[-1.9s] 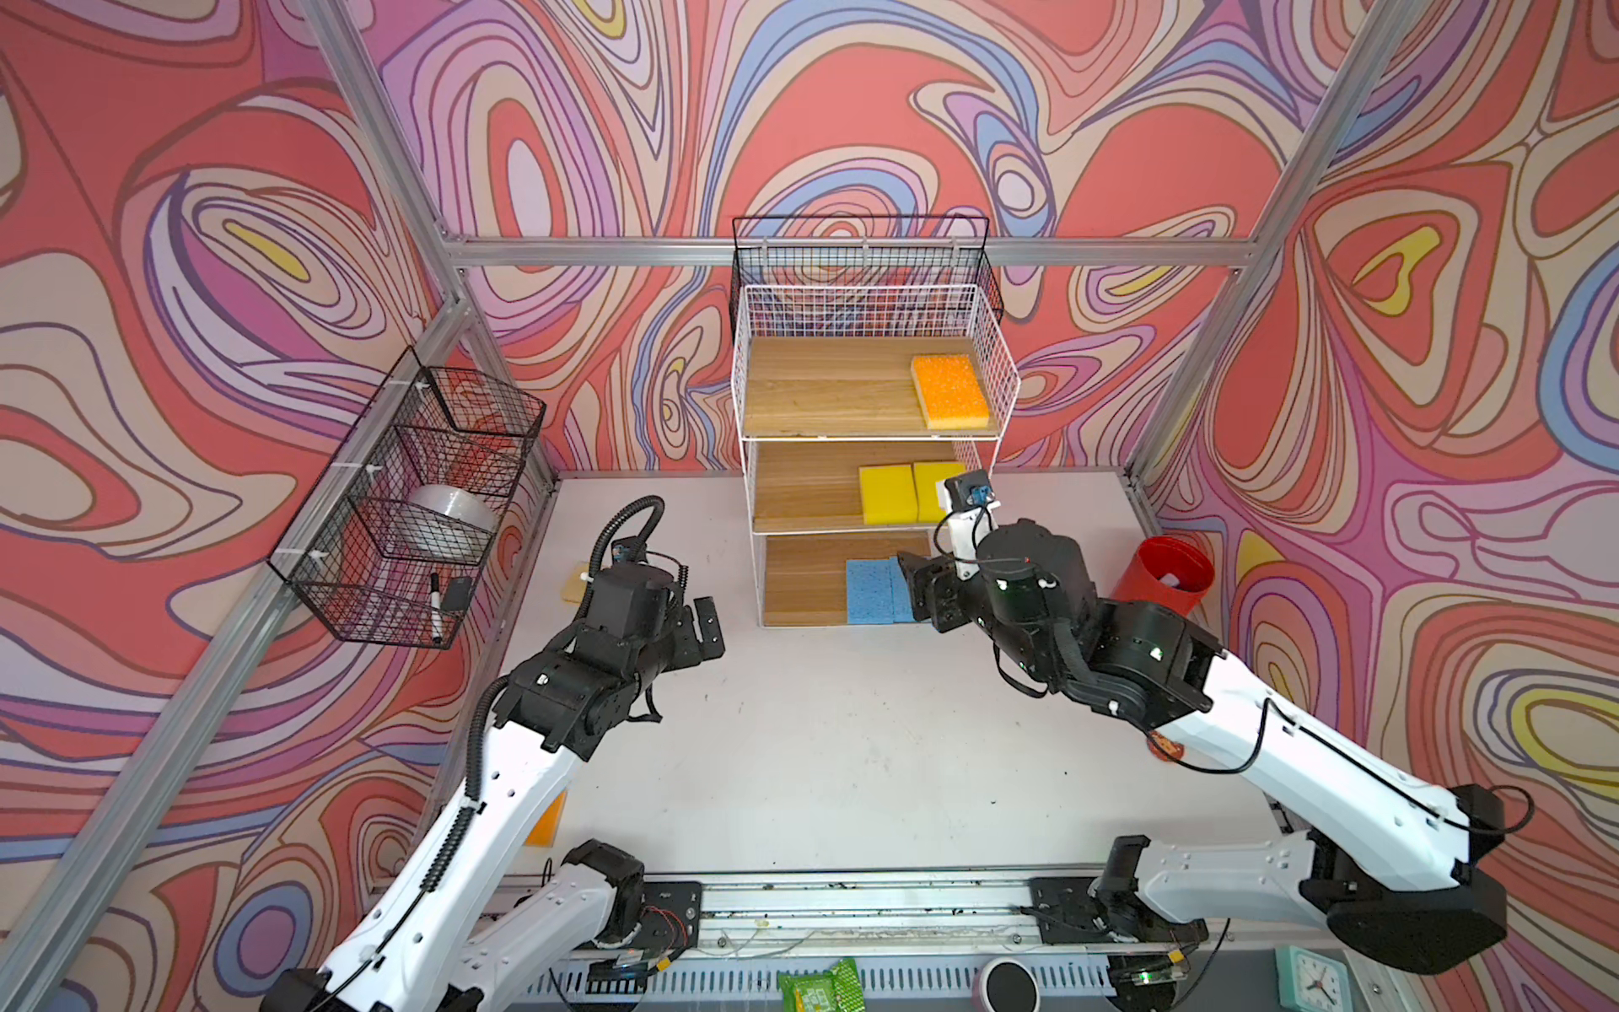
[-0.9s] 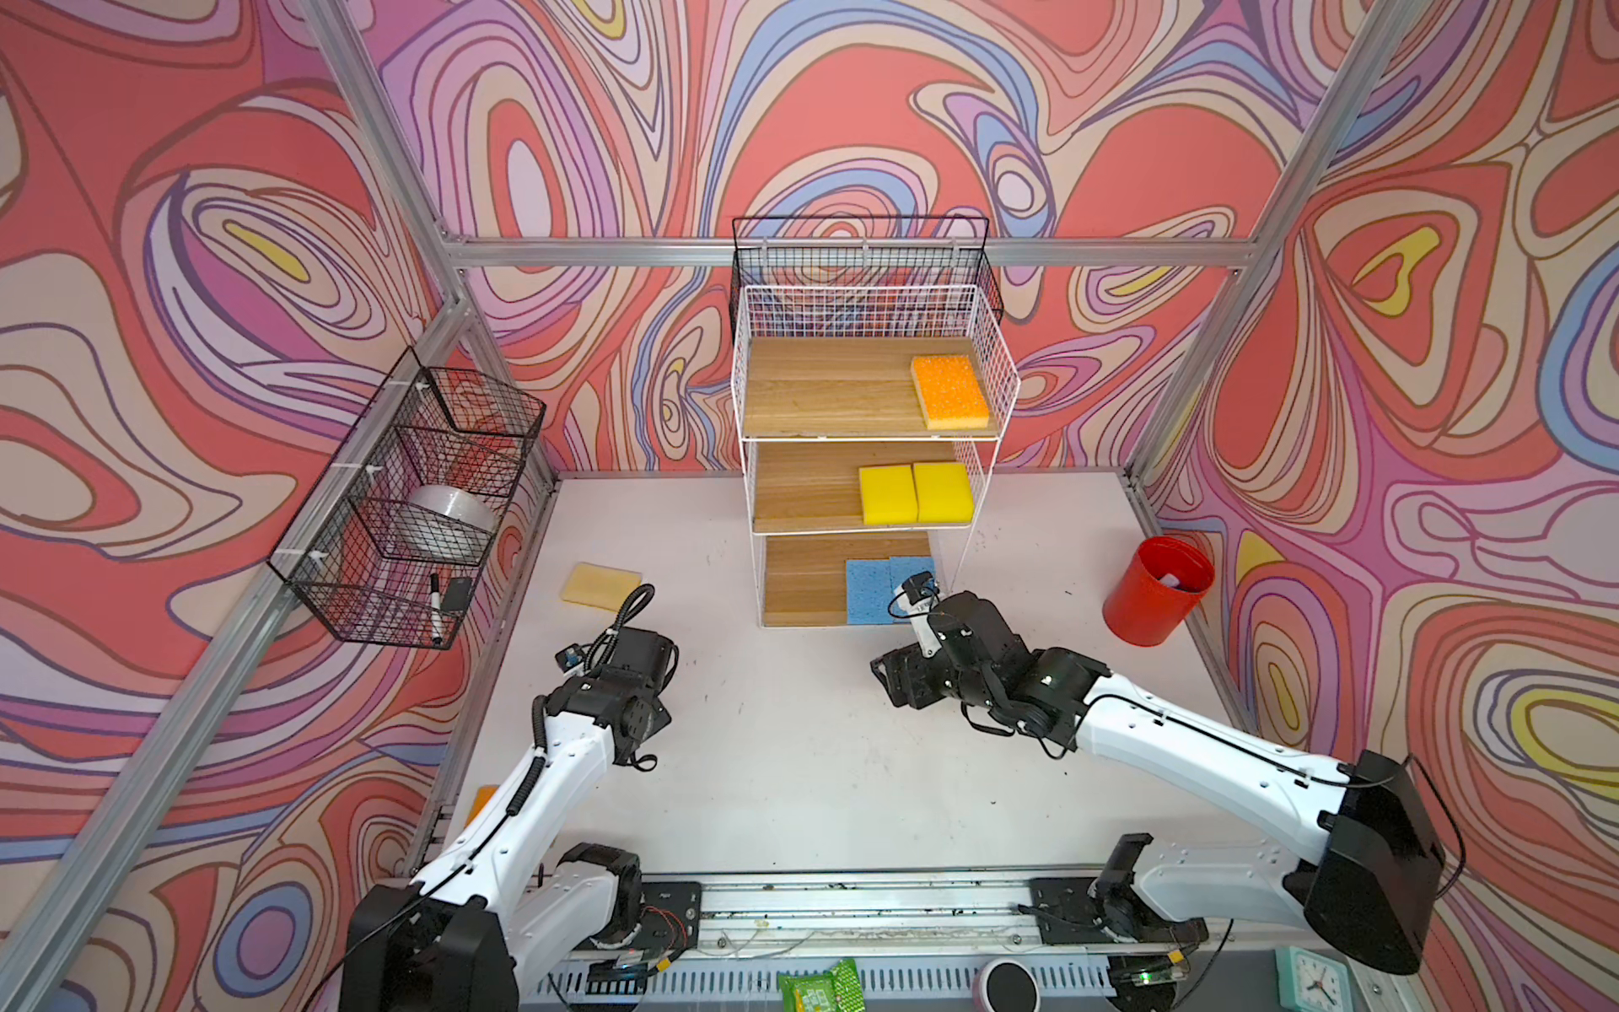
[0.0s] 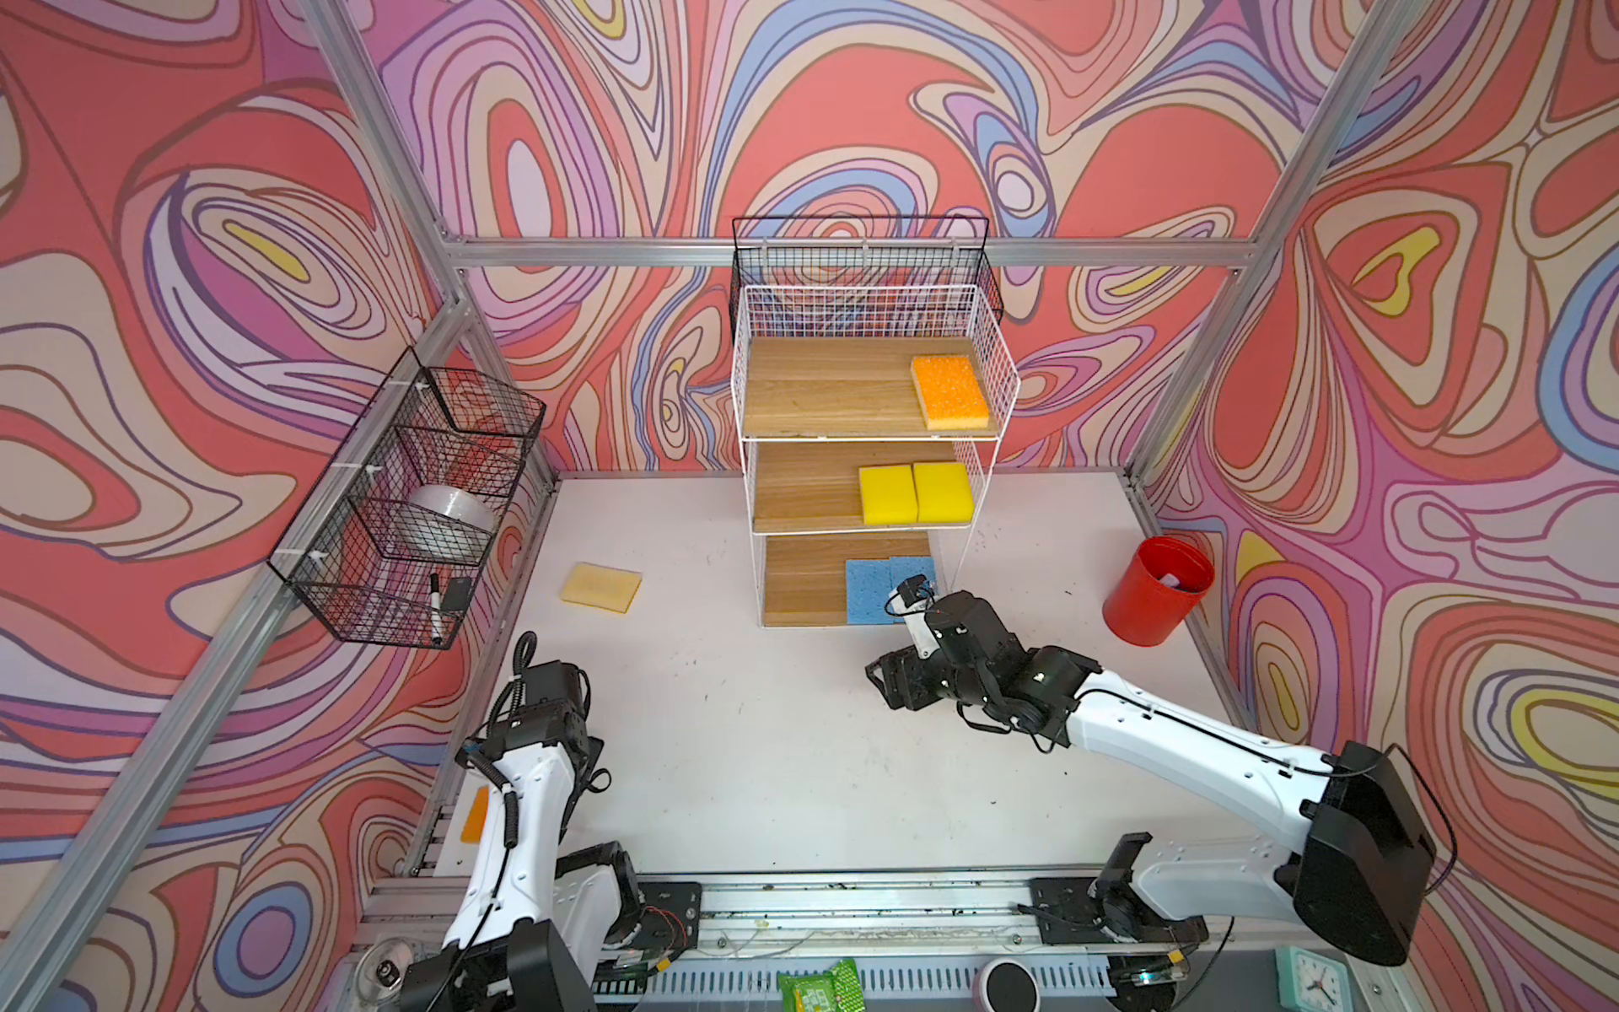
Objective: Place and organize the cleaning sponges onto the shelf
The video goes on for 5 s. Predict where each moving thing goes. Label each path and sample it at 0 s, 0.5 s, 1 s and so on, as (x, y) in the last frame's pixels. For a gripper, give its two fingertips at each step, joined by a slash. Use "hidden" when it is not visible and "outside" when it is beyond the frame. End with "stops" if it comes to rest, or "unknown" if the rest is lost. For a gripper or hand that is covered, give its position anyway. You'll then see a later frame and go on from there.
orange sponge: (483, 812) (482, 811) (480, 809) hidden hidden hidden hidden hidden (774, 698) (774, 698) hidden
robot's left gripper: (540, 830)/(568, 770) (550, 835)/(575, 778) (551, 832)/(574, 782) (559, 811)/(566, 799) (577, 780)/(578, 779) (640, 728)/(641, 727) (726, 695)/(727, 695) (744, 723)/(783, 717) (732, 698)/(797, 697) (738, 703)/(801, 705) (744, 708)/(796, 708)
robot's right gripper: (868, 671)/(910, 654) (870, 672)/(913, 655) (869, 674)/(913, 658) (869, 676)/(913, 659) (869, 676)/(913, 659) (873, 672)/(917, 656) (886, 669)/(931, 656) (904, 678)/(951, 667) stops

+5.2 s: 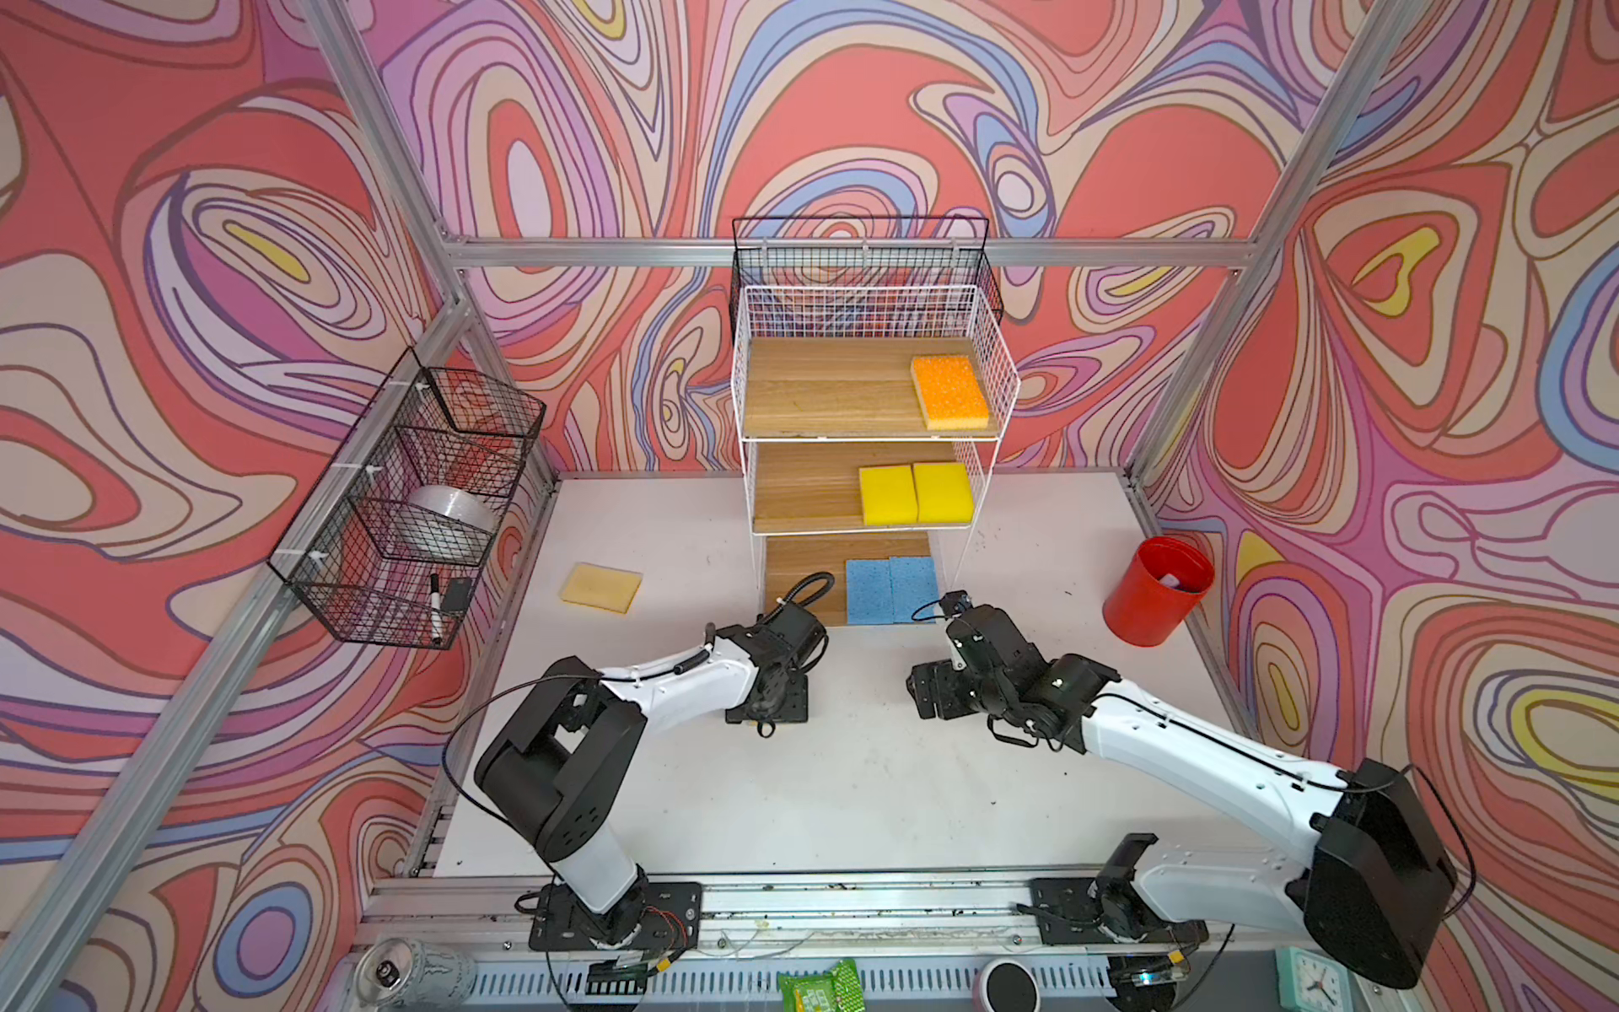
orange sponge: hidden hidden (753, 598) (768, 520) (821, 449) (868, 402) (893, 370) (895, 352) (894, 360) (882, 374) (878, 379)
robot's left gripper: (750, 708)/(793, 707) (749, 688)/(789, 687) (723, 639)/(766, 638) (740, 559)/(785, 561) (793, 493)/(838, 498) (840, 444)/(885, 450) (863, 407)/(908, 413) (861, 398)/(907, 402) (853, 398)/(917, 400) (848, 396)/(912, 398) (830, 380)/(883, 377)
robot's right gripper: (909, 684)/(962, 672) (913, 680)/(970, 668) (927, 668)/(986, 658) (933, 657)/(994, 648) (934, 654)/(995, 645) (928, 654)/(989, 645) (925, 657)/(986, 645) stops

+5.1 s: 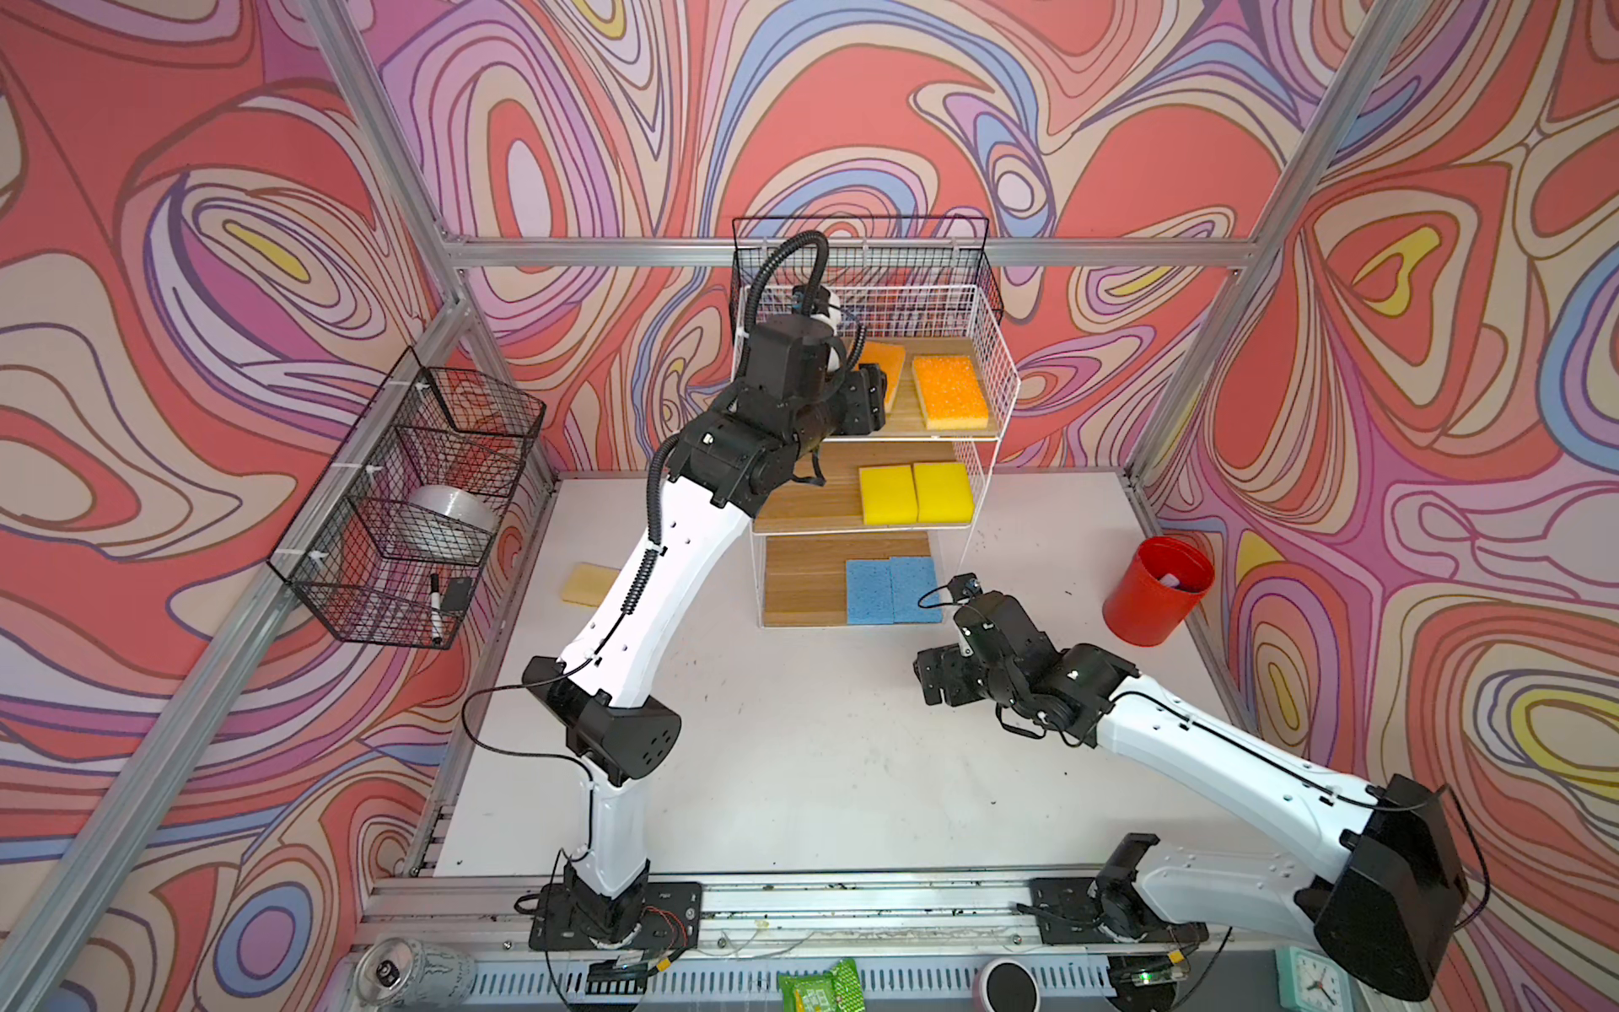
robot's left gripper: (837, 382)/(886, 379) (855, 385)/(880, 383) (860, 385)/(873, 384) (858, 392)/(869, 391) (850, 395)/(859, 393) (832, 398)/(842, 396) stops
robot's right gripper: (916, 667)/(975, 652) (916, 667)/(975, 652) (916, 667)/(975, 652) (916, 667)/(975, 652) (917, 666)/(976, 652) (930, 629)/(975, 617) (952, 526)/(957, 525) (944, 471)/(944, 471) (950, 443)/(950, 443) (948, 429)/(948, 429) (949, 419)/(949, 419)

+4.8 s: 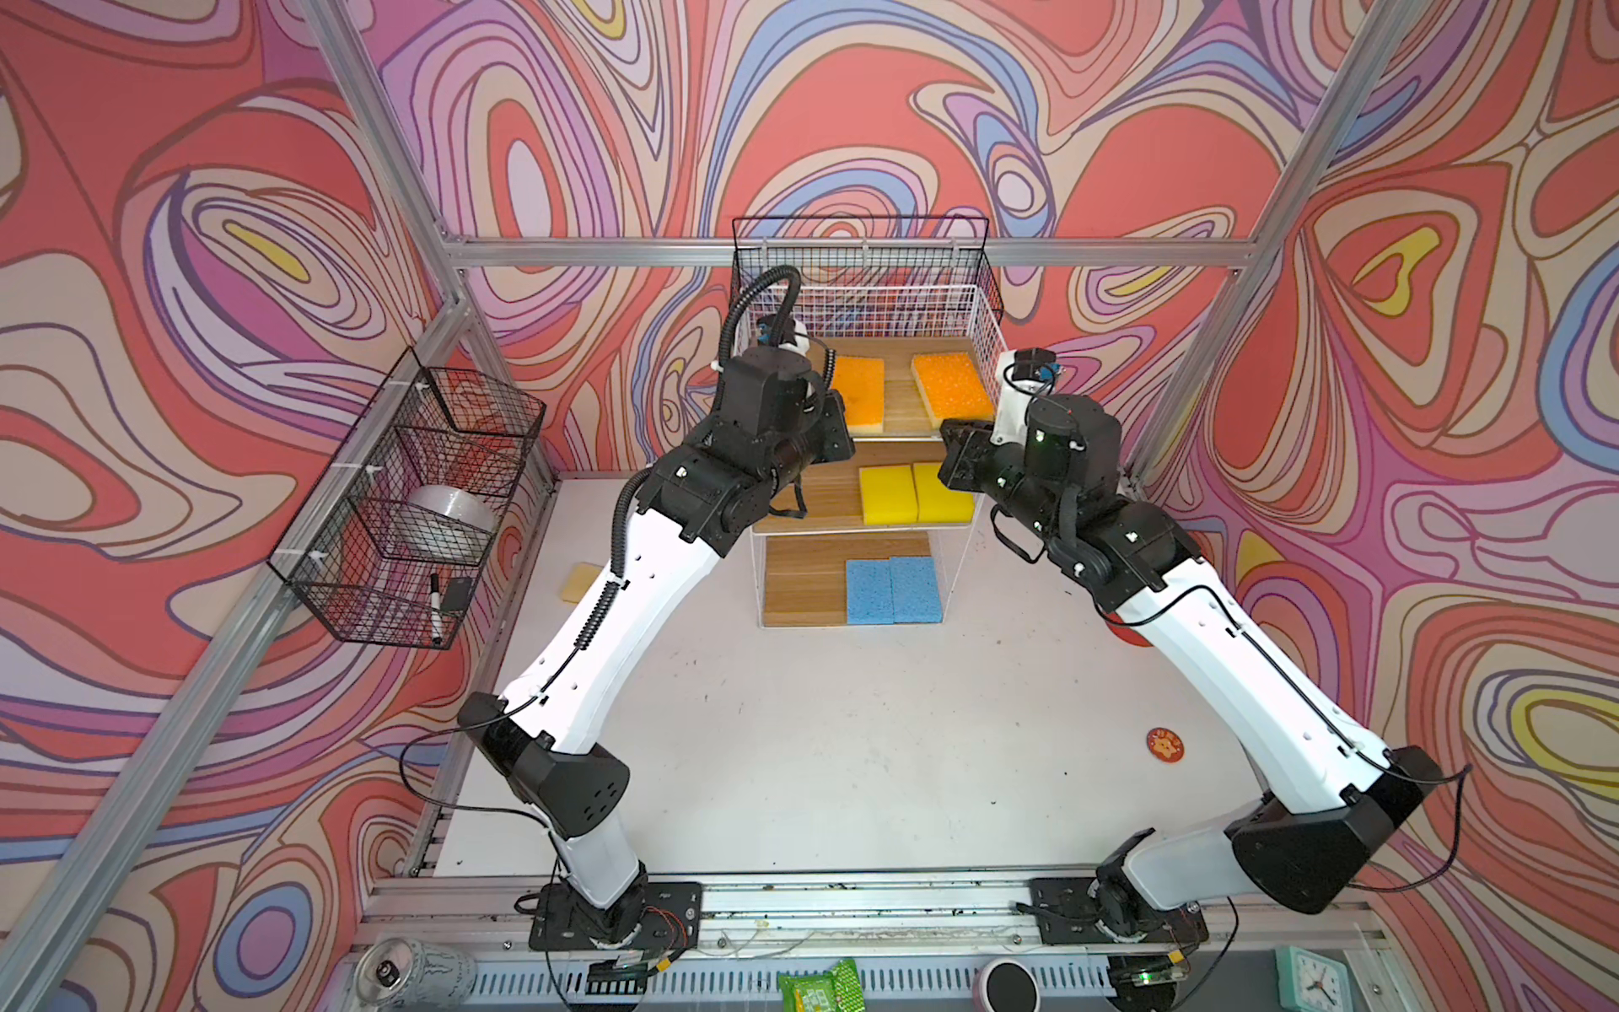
orange sponge: (858, 392) (858, 392) (878, 393) (894, 394) (881, 389) (887, 387) (900, 390) stops
robot's left gripper: (835, 408)/(844, 406) (836, 407)/(845, 406) (854, 405)/(863, 404) (874, 408)/(881, 406) (855, 400)/(861, 398) (867, 401)/(871, 400) (877, 405)/(904, 399) (854, 404)/(929, 388) (787, 435)/(866, 427) (683, 530)/(754, 517) (637, 646)/(685, 626)
robot's right gripper: (946, 423)/(946, 423) (944, 419)/(944, 419) (964, 446)/(964, 446) (985, 466)/(985, 466) (991, 470)/(991, 470) (991, 471)/(991, 471) (990, 473)/(990, 473) (989, 476)/(991, 476) (998, 509)/(1028, 508) (995, 559)/(1030, 559) (971, 625)/(1001, 628)

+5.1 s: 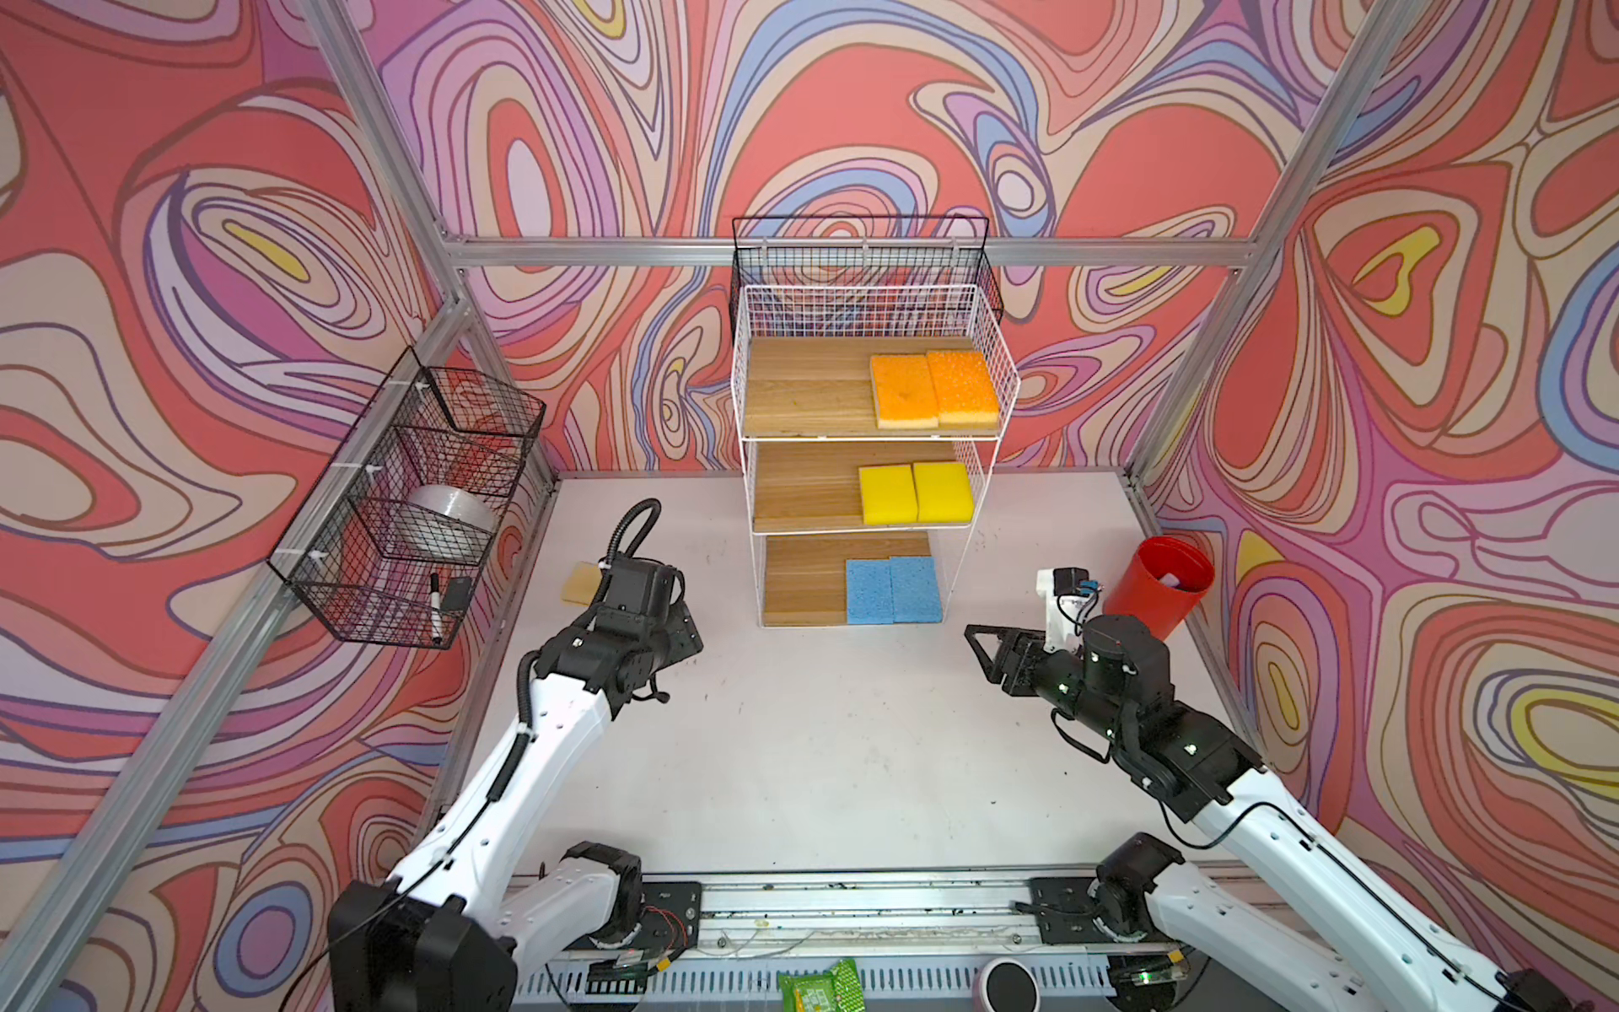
orange sponge with tan side: (600, 587) hidden (600, 587) (600, 587) hidden hidden hidden (701, 577) (745, 612) (813, 659) (837, 668)
robot's left gripper: (640, 645)/(686, 626) (658, 595)/(689, 586) (626, 580)/(663, 576) (612, 589)/(641, 587) (619, 599)/(642, 598) (624, 596)/(625, 596) (634, 584)/(634, 584) (663, 576)/(664, 575) (744, 627)/(744, 627) (822, 671)/(822, 671) (839, 686)/(839, 685)
robot's right gripper: (967, 630)/(997, 633) (946, 642)/(973, 645) (917, 644)/(959, 648) (912, 645)/(954, 648) (909, 652)/(952, 655) (909, 655)/(952, 659) (908, 653)/(951, 657) (917, 661)/(957, 664) (931, 657)/(973, 661) (925, 647)/(969, 654) (925, 638)/(969, 646)

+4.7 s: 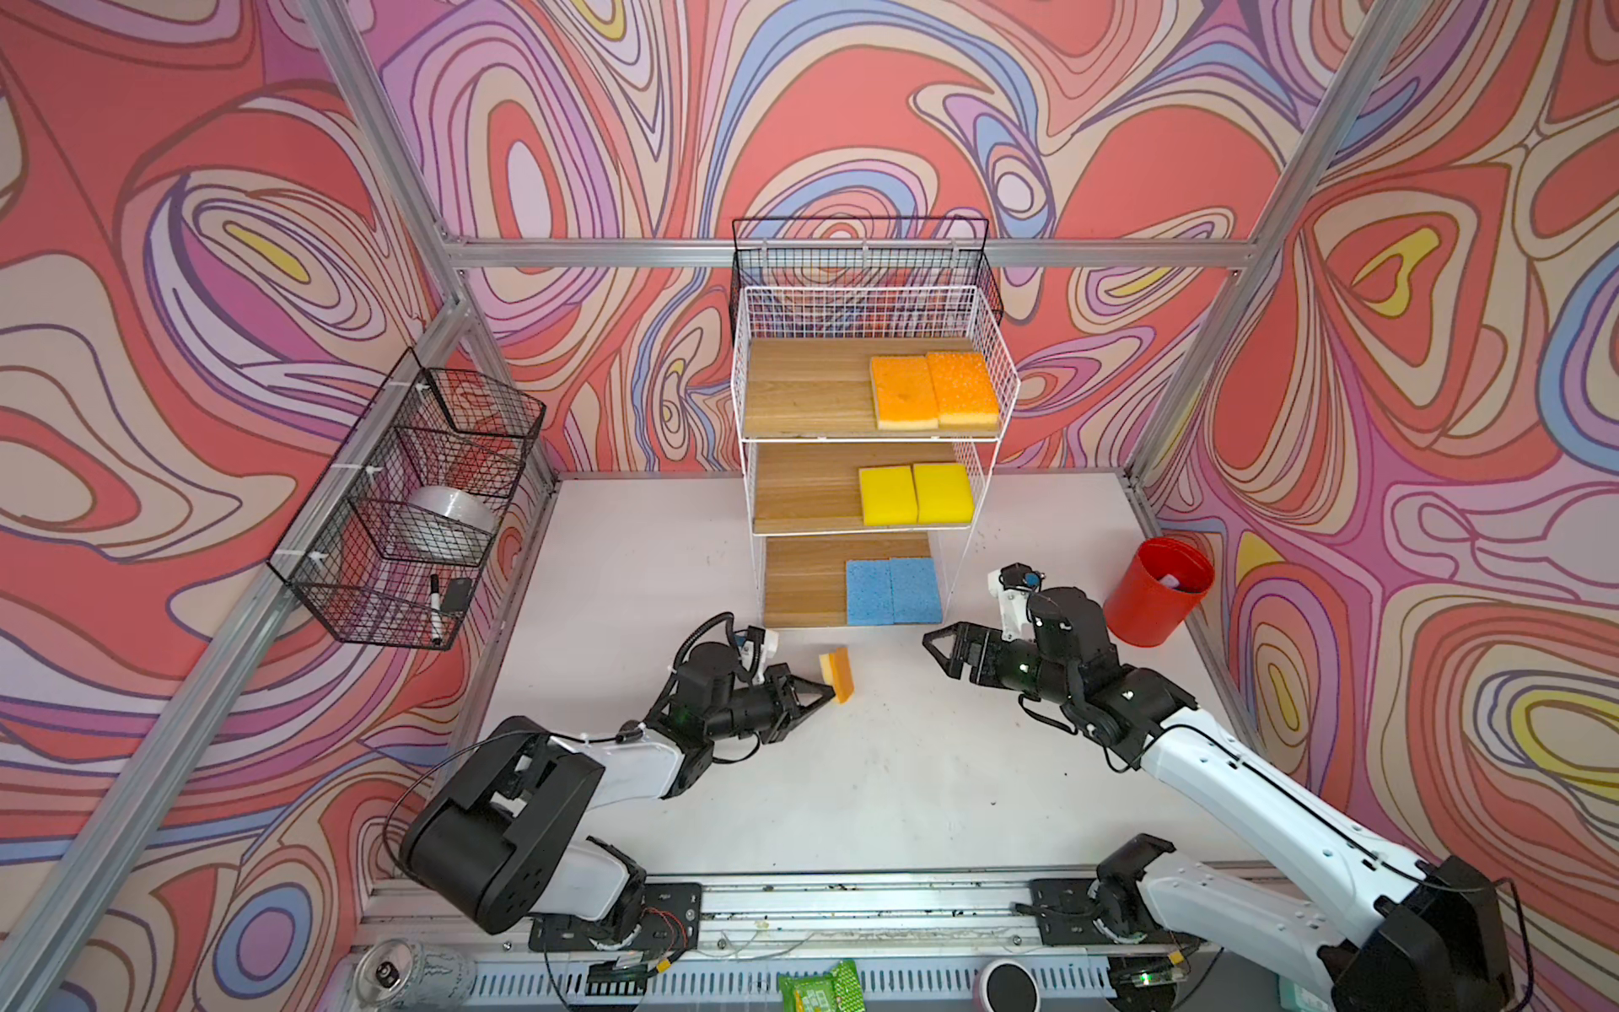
orange sponge with tan side: (837, 673) (837, 663) (812, 683) (802, 691) (802, 691) (802, 691) (804, 693) hidden hidden (807, 627) (777, 552)
robot's left gripper: (833, 693)/(833, 693) (823, 697)/(831, 681) (786, 693)/(807, 672) (744, 699)/(794, 692) (740, 707)/(795, 713) (760, 685)/(814, 695) (776, 701)/(829, 716) (769, 712)/(819, 727) (774, 709)/(814, 720) (764, 664)/(806, 674) (739, 594)/(786, 605)
robot's right gripper: (925, 638)/(969, 646) (925, 639)/(969, 646) (923, 638)/(969, 645) (922, 641)/(969, 646) (923, 640)/(971, 643) (929, 639)/(979, 639) (931, 640)/(981, 640) (931, 641)/(981, 640) (933, 642)/(984, 642) (944, 636)/(995, 638) (987, 615)/(1042, 619)

